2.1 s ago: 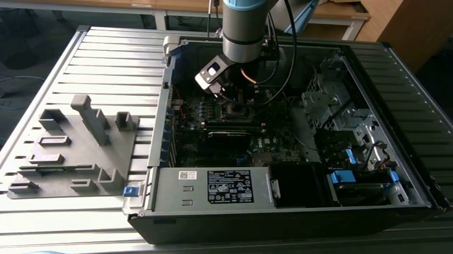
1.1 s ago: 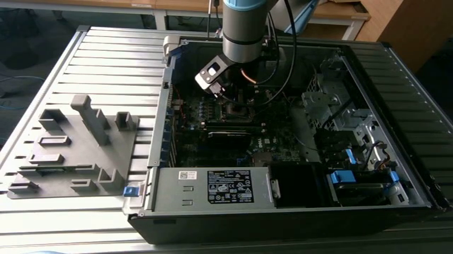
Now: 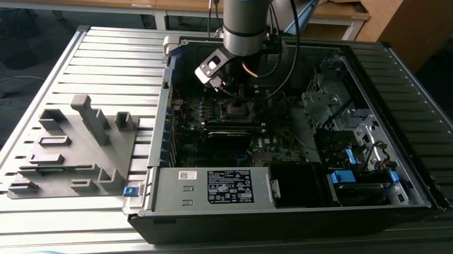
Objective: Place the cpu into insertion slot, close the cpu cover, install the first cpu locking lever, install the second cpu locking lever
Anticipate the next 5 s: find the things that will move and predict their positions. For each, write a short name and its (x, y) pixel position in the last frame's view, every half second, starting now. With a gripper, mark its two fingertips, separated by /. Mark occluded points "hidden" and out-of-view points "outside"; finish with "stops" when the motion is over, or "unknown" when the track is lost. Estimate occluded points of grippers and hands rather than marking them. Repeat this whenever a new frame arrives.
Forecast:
gripper: (239, 104)/(239, 104) (239, 102)/(239, 101) (240, 100)/(240, 100) (240, 99)/(240, 99) (240, 96)/(240, 96) (240, 95)/(240, 95) (240, 95)/(240, 95) (240, 93)/(240, 93) stops

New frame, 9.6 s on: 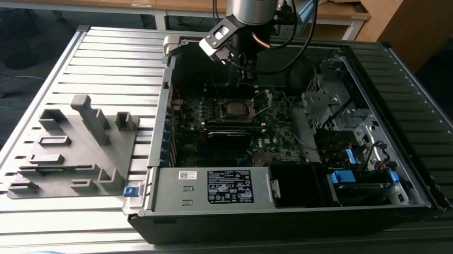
gripper: (244, 88)/(244, 88) (244, 88)/(244, 88) (244, 88)/(244, 88) (245, 88)/(245, 88) (247, 88)/(247, 88) (250, 88)/(249, 88) (253, 88)/(253, 88) (257, 88)/(257, 87) stops

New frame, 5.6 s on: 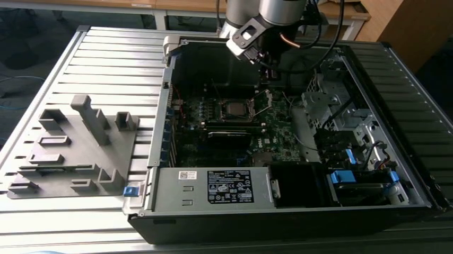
gripper: (263, 87)/(263, 87) (266, 87)/(266, 87) (269, 87)/(269, 87) (274, 87)/(274, 87) (274, 87)/(274, 87) stops

